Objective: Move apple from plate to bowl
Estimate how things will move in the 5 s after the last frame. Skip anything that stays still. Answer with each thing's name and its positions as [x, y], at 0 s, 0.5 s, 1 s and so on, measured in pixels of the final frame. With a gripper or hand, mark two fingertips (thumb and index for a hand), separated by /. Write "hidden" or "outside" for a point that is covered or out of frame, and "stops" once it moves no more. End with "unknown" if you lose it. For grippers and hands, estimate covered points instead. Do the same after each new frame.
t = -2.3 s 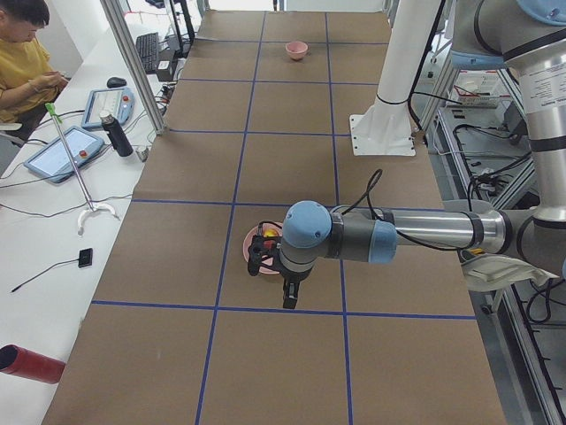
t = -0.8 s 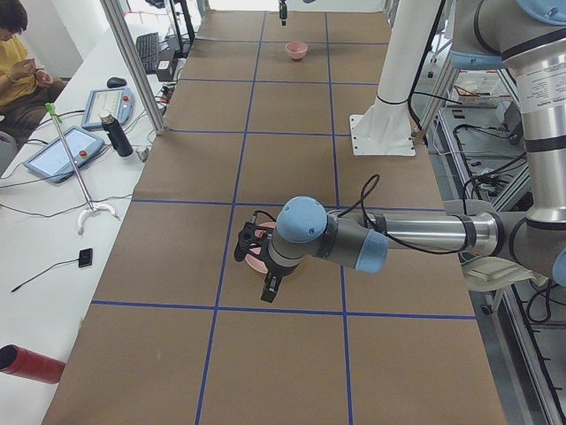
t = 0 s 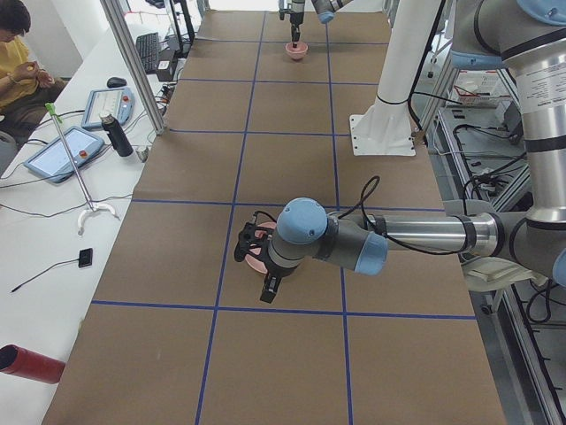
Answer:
small pink bowl: [296, 50] [290, 52] [285, 53] [280, 66] [278, 89] [275, 113] [278, 121] [283, 126] stops
robot's left gripper: [265, 295]/[276, 263] [265, 295]/[276, 264] [265, 295]/[276, 264] [265, 295]/[276, 264] [265, 295]/[276, 264] [266, 296]/[276, 265] [267, 298]/[277, 267] [266, 298]/[277, 267] [264, 295]/[275, 264] [256, 278]/[269, 250] [257, 262]/[266, 236]
robot's right gripper: [294, 51]/[292, 47] [294, 51]/[294, 51] [288, 52]/[288, 52] [271, 60]/[271, 60] [264, 86]/[264, 86] [271, 110]/[271, 110] [281, 122]/[281, 121] [281, 123]/[282, 119] [264, 93]/[267, 84] [246, 50]/[247, 42] [259, 21]/[257, 13]

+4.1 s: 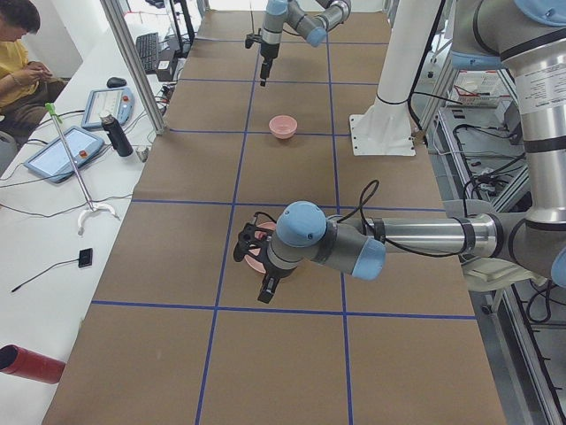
red and yellow apple: hidden hidden hidden [271, 240] [271, 240] [271, 240] [271, 240] [271, 240] [271, 235] [271, 221] [258, 183]
robot's left gripper: [263, 294]/[274, 264] [256, 275]/[268, 247] [257, 261]/[266, 234] [265, 250]/[274, 227] [268, 243]/[276, 221] [264, 245]/[272, 225] [264, 249]/[272, 229] [266, 253]/[274, 233] [267, 251]/[274, 233] [267, 232]/[275, 215] [257, 193]/[262, 176]
robot's right gripper: [260, 88]/[264, 80] [245, 45]/[247, 38] [262, 19]/[260, 11] [281, 10]/[278, 2] stops

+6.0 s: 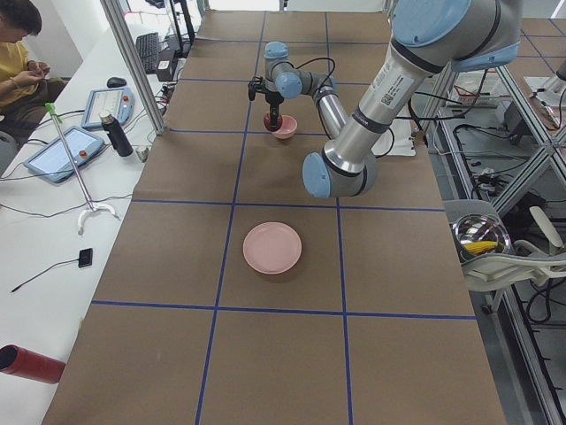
hand on the left: [37, 70]/[44, 73] [36, 69]/[43, 72] [39, 73]/[46, 76] [42, 77]/[50, 80] [45, 81]/[53, 84] [51, 85]/[58, 88] [57, 89]/[63, 93] [58, 91]/[64, 95] [58, 92]/[63, 96] [57, 93]/[63, 97] [55, 96]/[60, 100]
hand on the right: [42, 64]/[49, 69] [41, 63]/[48, 68] [45, 66]/[52, 72] [49, 70]/[57, 77] [54, 73]/[62, 81] [60, 76]/[65, 82] [65, 79]/[69, 84] [66, 80]/[69, 85] [65, 81]/[69, 85] [65, 81]/[68, 86] outside
robot's left gripper: [274, 132]/[275, 120] [282, 128]/[282, 117] [282, 132]/[283, 121] [282, 133]/[283, 120] [281, 126]/[282, 112] [274, 136]/[279, 122] [248, 180]/[259, 163] [253, 249]/[265, 225] [267, 283]/[276, 255] stops

